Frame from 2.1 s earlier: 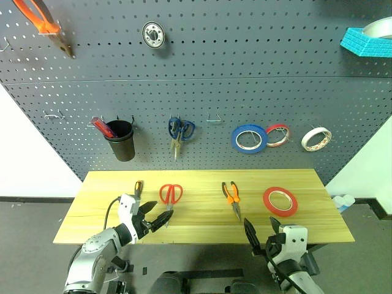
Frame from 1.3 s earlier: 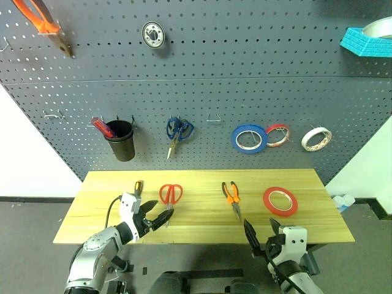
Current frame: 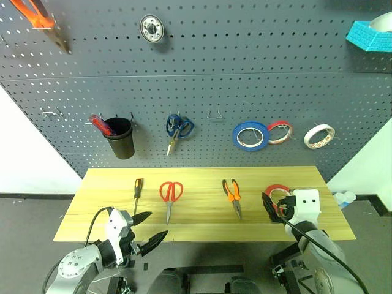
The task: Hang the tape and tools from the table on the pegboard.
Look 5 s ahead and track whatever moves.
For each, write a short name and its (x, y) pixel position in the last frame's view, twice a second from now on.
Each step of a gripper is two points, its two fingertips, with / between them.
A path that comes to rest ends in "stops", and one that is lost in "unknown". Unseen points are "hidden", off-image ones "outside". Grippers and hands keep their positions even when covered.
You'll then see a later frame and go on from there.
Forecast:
large red tape roll: (281, 200) (276, 187) (278, 183) (279, 181) (280, 180) (281, 179) (280, 177) (278, 175) (279, 173) (292, 173) (305, 172)
orange and black pliers: (233, 197) (228, 187) (229, 184) (229, 181) (230, 180) (230, 179) stops
red-handled scissors: (170, 199) (162, 192) (163, 188) (163, 186) (163, 184) (162, 183) (162, 182) stops
left gripper: (153, 213)/(168, 230) (167, 187)/(184, 206) (171, 184)/(188, 203) (175, 183)/(191, 203) (175, 184)/(192, 204) (175, 184)/(192, 205) (175, 184)/(192, 205) (173, 184)/(192, 205) (173, 182)/(192, 203) (173, 172)/(193, 195) (174, 161)/(193, 186)
right gripper: (263, 192)/(288, 190) (254, 195)/(279, 192) (248, 187)/(274, 184) (247, 183)/(273, 179) (251, 181)/(276, 177) (251, 180)/(276, 176) (254, 179)/(274, 176) (259, 177)/(271, 175) (265, 176)/(272, 174) (278, 177)/(285, 174) (291, 177)/(298, 174)

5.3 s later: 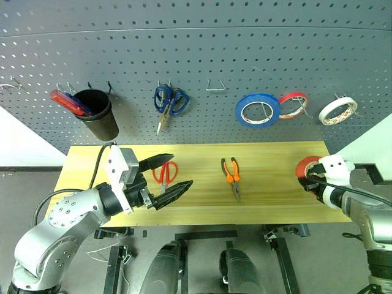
large red tape roll: (313, 171) (323, 158) (334, 148) (333, 134) (317, 126) (310, 118) (312, 119) (296, 127) (294, 125) (290, 122) (293, 121)
left gripper: (174, 155)/(194, 181) (170, 145)/(190, 171) (165, 135)/(186, 160) (164, 137)/(186, 161) (165, 140)/(187, 163) (165, 140)/(187, 162) (167, 138)/(188, 160) (167, 138)/(188, 161) (168, 138)/(189, 161) (168, 139)/(190, 162) (167, 143)/(188, 166)
right gripper: (298, 178)/(306, 173) (306, 165)/(314, 162) (315, 154)/(323, 151) (313, 140)/(322, 136) (297, 133)/(307, 129) (290, 126)/(299, 121) (290, 126)/(300, 122) (277, 133)/(286, 129) (275, 131)/(284, 128) (268, 133)/(288, 128) (259, 151)/(283, 143)

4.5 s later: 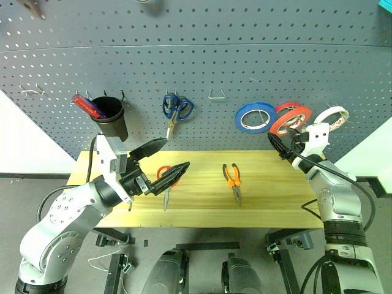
large red tape roll: (290, 122) (293, 121) (295, 119) (302, 113) (309, 106) (311, 104) (312, 103) (312, 103) stops
orange and black pliers: (233, 183) (234, 183) (233, 182) (234, 178) (234, 174) (235, 173) stops
red-handled scissors: (168, 184) (168, 184) (167, 183) (166, 179) (166, 174) (165, 173) stops
left gripper: (168, 139)/(190, 162) (167, 143)/(188, 166) (162, 155)/(184, 177) (160, 161)/(184, 181) (157, 166)/(183, 186) (158, 169)/(184, 188) (158, 170)/(185, 189) (159, 168)/(186, 189) (161, 166)/(187, 187) (162, 165)/(188, 186) (163, 163)/(188, 184)
right gripper: (268, 133)/(288, 128) (259, 151)/(283, 143) (237, 175)/(257, 165) (226, 175)/(249, 167) (215, 176)/(241, 169) (215, 171)/(242, 166) (219, 167)/(244, 165) (219, 170)/(244, 168) (221, 174)/(242, 172) (227, 176)/(237, 174) (228, 176)/(238, 174)

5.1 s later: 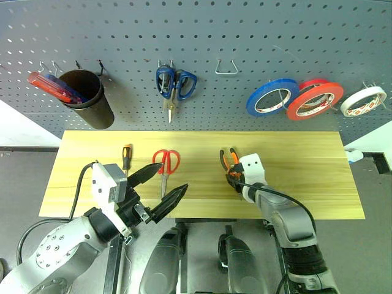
large red tape roll: (315, 102) (312, 103) (309, 104) (303, 109) (297, 113) (296, 113) (295, 113) (294, 113) (294, 113) (295, 111) (297, 109)
orange and black pliers: (233, 171) (248, 168) (263, 165) (265, 154) (251, 137) (229, 91) (231, 61) (232, 43) (232, 33) stops
red-handled scissors: (165, 171) (165, 172) (165, 172) (166, 175) (167, 179) (167, 179) (166, 178) stops
left gripper: (163, 163)/(188, 184) (162, 159)/(187, 181) (161, 156)/(187, 179) (157, 150)/(183, 173) (159, 148)/(185, 171) (157, 151)/(182, 173) (160, 150)/(185, 171) (162, 150)/(188, 172) (163, 150)/(188, 173) (161, 151)/(186, 174) (159, 152)/(185, 176)
right gripper: (228, 176)/(238, 174) (242, 173)/(254, 169) (257, 169)/(269, 164) (258, 159)/(272, 154) (243, 145)/(257, 136) (220, 102)/(236, 94) (219, 72)/(238, 65) (217, 52)/(237, 47) (217, 38)/(239, 35) (215, 35)/(237, 34) (214, 36)/(237, 35)

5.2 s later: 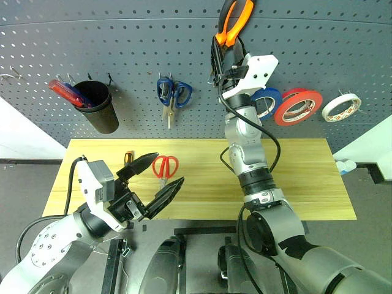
large red tape roll: (298, 108) (298, 108) (298, 108) (299, 108) (300, 108) (296, 113) (287, 122) (285, 126) stops
orange and black pliers: (228, 32) (230, 33) (227, 53) (223, 69) (223, 71) (221, 79) (218, 94) (218, 98) stops
red-handled scissors: (164, 175) (164, 175) (164, 175) (165, 175) (164, 175) (164, 179) (165, 186) stops
left gripper: (159, 153)/(184, 177) (160, 152)/(186, 176) (160, 151)/(185, 174) (156, 154)/(181, 177) (158, 153)/(181, 175) (163, 147)/(185, 170) (162, 151)/(183, 170) (159, 163)/(179, 175) (157, 177)/(178, 182) (154, 190)/(176, 192) (152, 193)/(173, 194)
right gripper: (214, 37)/(236, 36) (216, 38)/(239, 36) (212, 41)/(241, 37) (211, 43)/(242, 38) (220, 60)/(251, 53) (230, 82)/(259, 71) (231, 113)/(255, 95) (228, 150)/(245, 129) (228, 156)/(245, 135) (228, 158)/(246, 138) (229, 160)/(247, 140)

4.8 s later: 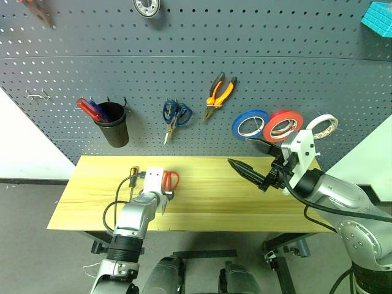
red-handled scissors: (167, 188) (164, 189) (163, 189) (163, 189) (162, 189) (162, 191) (162, 192) (165, 189) (180, 176) (180, 161) (174, 142)
left gripper: (151, 191)/(172, 193) (153, 195)/(174, 197) (151, 196)/(170, 198) (154, 196)/(169, 197) (157, 198)/(166, 199) (158, 201)/(164, 201) (158, 203)/(162, 204) (160, 200)/(163, 201) (172, 187)/(175, 188) (172, 171)/(175, 173) (164, 151)/(167, 153)
right gripper: (228, 159)/(246, 138) (230, 161)/(248, 142) (231, 163)/(250, 144) (232, 163)/(251, 144) (232, 163)/(251, 144) (232, 163)/(251, 144) (232, 163)/(251, 143) (236, 163)/(254, 141) (245, 164)/(261, 141) (252, 162)/(269, 137) (261, 158)/(279, 132)

